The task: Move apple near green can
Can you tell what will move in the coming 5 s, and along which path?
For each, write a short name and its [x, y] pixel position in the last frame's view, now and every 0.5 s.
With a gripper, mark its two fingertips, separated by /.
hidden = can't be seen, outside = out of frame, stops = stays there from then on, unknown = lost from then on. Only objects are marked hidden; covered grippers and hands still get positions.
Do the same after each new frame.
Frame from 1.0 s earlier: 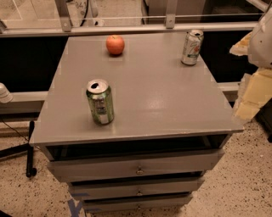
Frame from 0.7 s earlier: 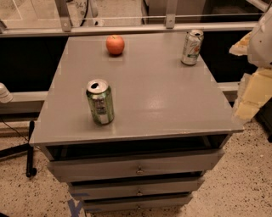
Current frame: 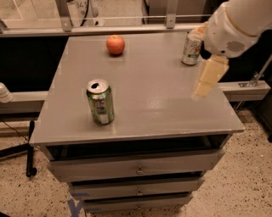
red apple: [115, 45] [115, 45] [115, 45] [115, 45] [115, 45] [115, 45] [115, 45] [115, 44] [116, 44] [125, 50] [133, 55]
robot gripper: [195, 98]/[189, 36] [162, 84]/[158, 29] [146, 75]/[147, 24] [139, 68]/[147, 20] [128, 61]/[139, 24] [115, 56]/[128, 33] [110, 52]/[122, 36] [109, 50]/[120, 36] [108, 48]/[118, 35] [118, 55]/[126, 39] [128, 61]/[135, 43]

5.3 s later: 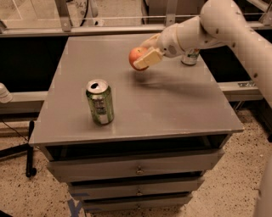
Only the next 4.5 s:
red apple: [139, 59] [142, 74] [137, 86] [128, 92] [122, 96] [123, 92] [125, 94] [127, 97] stops
robot gripper: [135, 65]/[140, 45] [140, 83]/[141, 61] [136, 96]/[134, 72] [128, 103]/[123, 77] [123, 106]/[116, 81] [123, 103]/[117, 77] [129, 108]/[120, 68] [139, 114]/[126, 60] [164, 111]/[160, 54] [187, 108]/[189, 48]

